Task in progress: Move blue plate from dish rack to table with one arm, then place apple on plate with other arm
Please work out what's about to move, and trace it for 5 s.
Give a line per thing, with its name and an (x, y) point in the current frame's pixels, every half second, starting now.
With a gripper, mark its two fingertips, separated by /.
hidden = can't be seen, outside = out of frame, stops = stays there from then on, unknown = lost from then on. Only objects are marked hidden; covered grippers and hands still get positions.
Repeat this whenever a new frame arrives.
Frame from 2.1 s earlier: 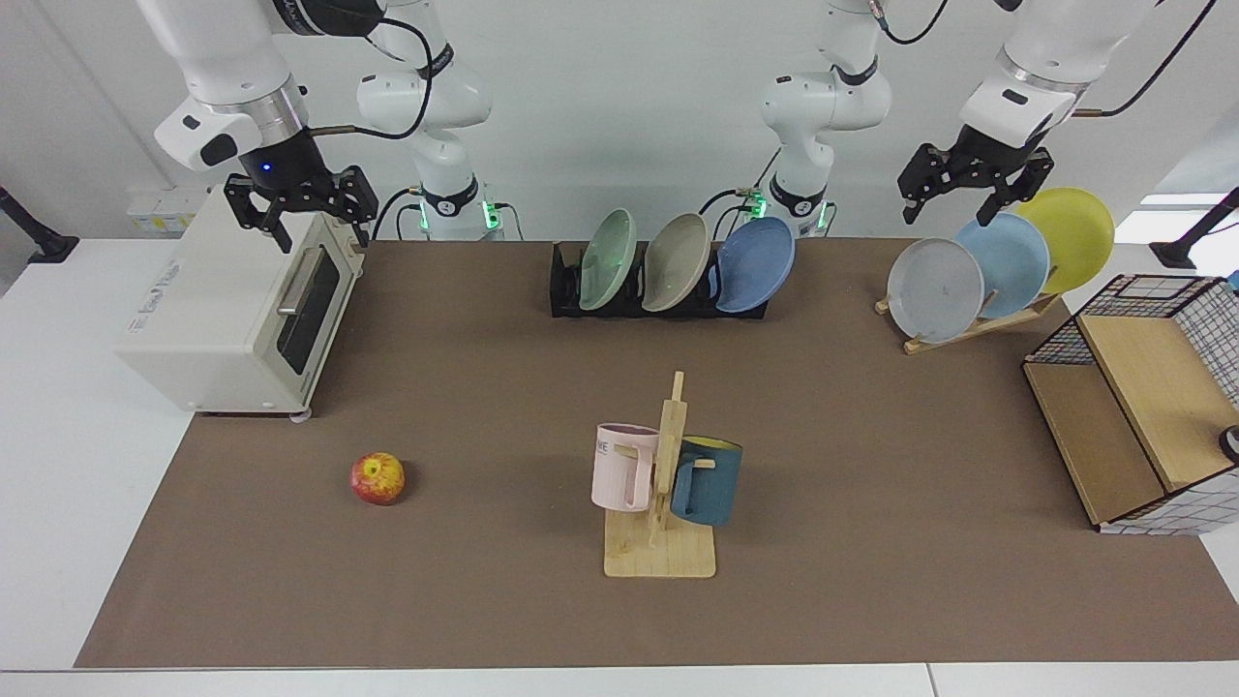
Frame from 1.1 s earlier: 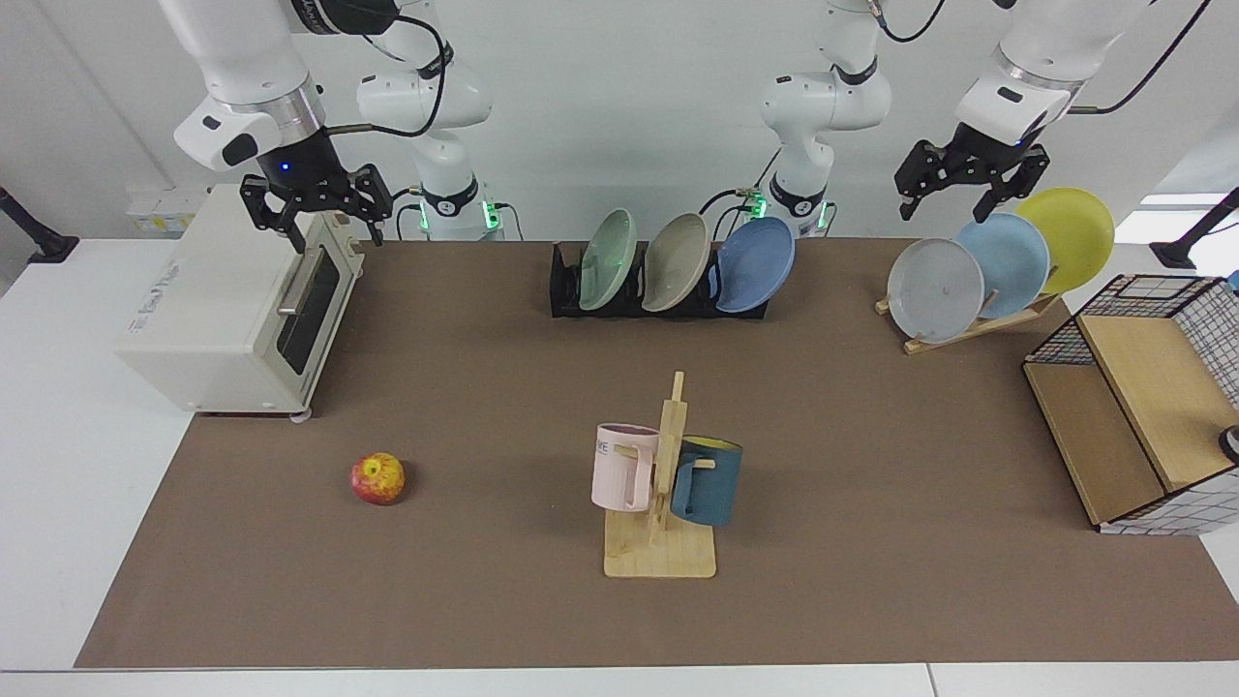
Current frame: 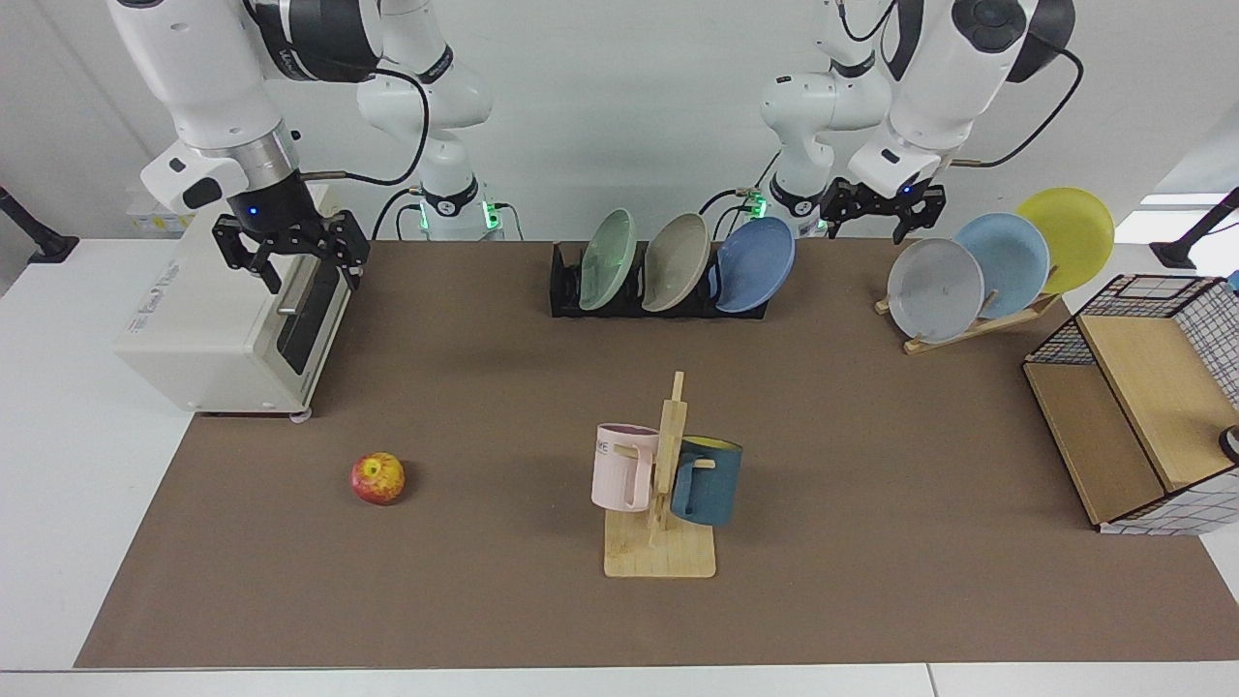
blue plate: (753, 263) (753, 263) (753, 263) (751, 263) (755, 259) (769, 251) (777, 260) (761, 307) (730, 353) (698, 374) (668, 380)
red-yellow apple: (378, 478) (378, 478) (378, 478) (378, 478) (378, 478) (378, 478) (378, 478) (378, 478) (381, 461) (385, 421) (390, 375)
robot's left gripper: (833, 236)/(894, 240) (781, 243)/(833, 249) (761, 248)/(806, 252) (771, 252)/(788, 253) (784, 243)/(789, 243) (798, 227)/(803, 227) (817, 242)/(823, 242) (805, 290)/(810, 291) (769, 353)/(773, 354) (737, 369)/(741, 370) (703, 376)/(708, 377)
robot's right gripper: (281, 290)/(354, 288) (303, 359)/(374, 354) (324, 427)/(390, 422) (333, 444)/(395, 440) (332, 468)/(391, 465) (346, 480)/(403, 477) (352, 487)/(408, 483) (361, 489)/(407, 486) (363, 480)/(410, 476) (359, 428)/(410, 421) (372, 385)/(423, 380)

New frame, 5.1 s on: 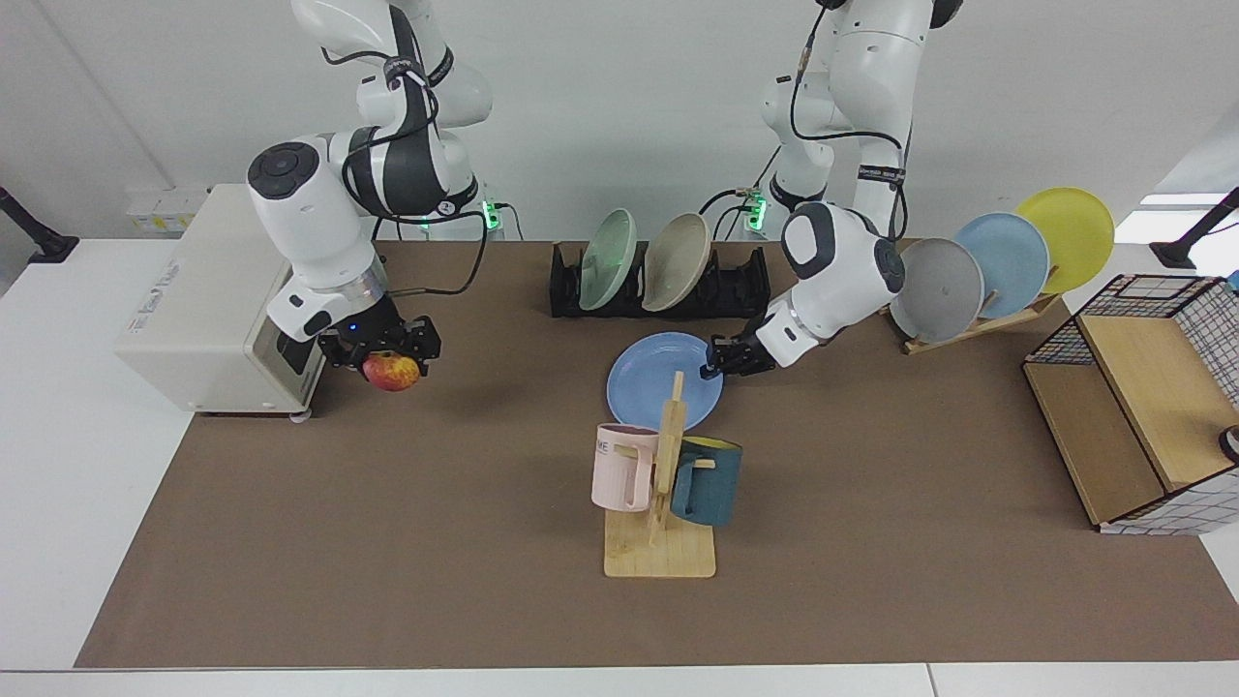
red-yellow apple: (391, 368) (456, 336) (509, 330) (561, 331) (604, 341) (635, 359) (648, 368) stops
robot's left gripper: (701, 376)/(709, 378) (690, 369)/(725, 379) (731, 354)/(778, 362) (827, 298)/(888, 299) (868, 252)/(934, 257) (872, 252)/(940, 258) (868, 250)/(936, 257) (872, 250)/(940, 256) stops
robot's right gripper: (375, 379)/(425, 374) (439, 345)/(487, 345) (482, 337)/(528, 340) (542, 340)/(586, 347) (597, 342)/(639, 352) (617, 363)/(658, 372) (629, 372)/(668, 382) (637, 376)/(676, 386) (632, 360)/(681, 373) (571, 337)/(628, 345) (458, 337)/(520, 337)

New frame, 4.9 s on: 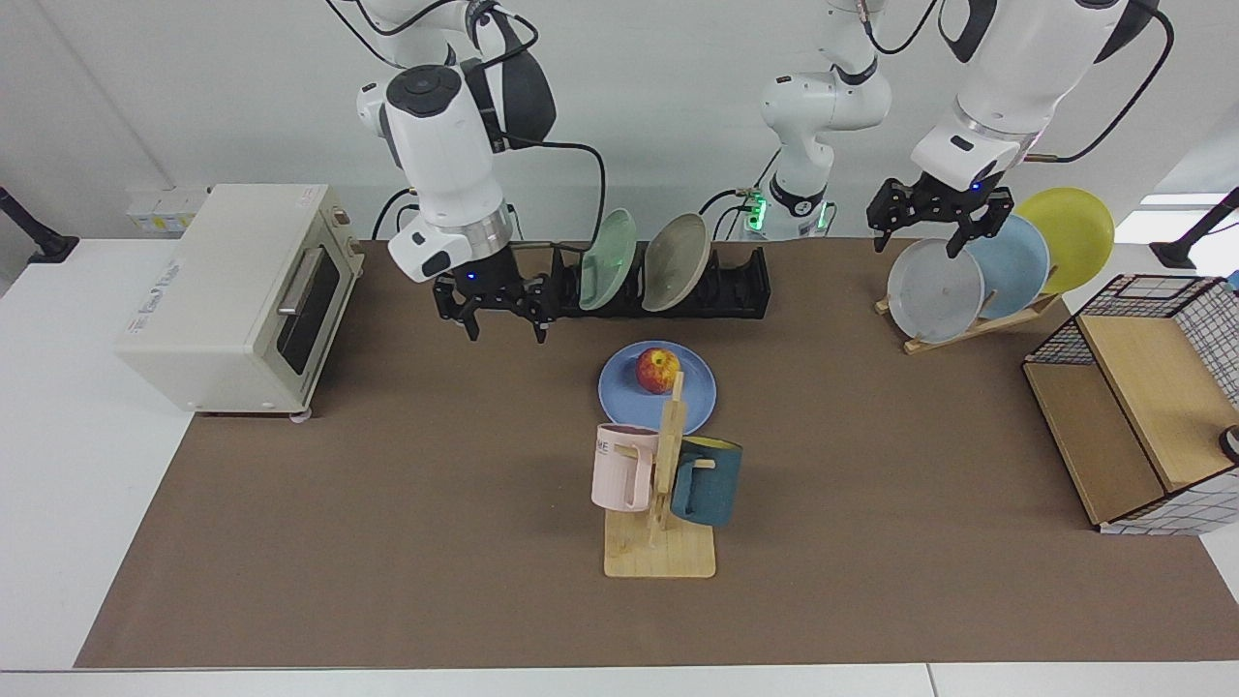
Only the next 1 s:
robot's right gripper: (482, 338)/(543, 341) (373, 312)/(440, 309) (325, 287)/(394, 284)

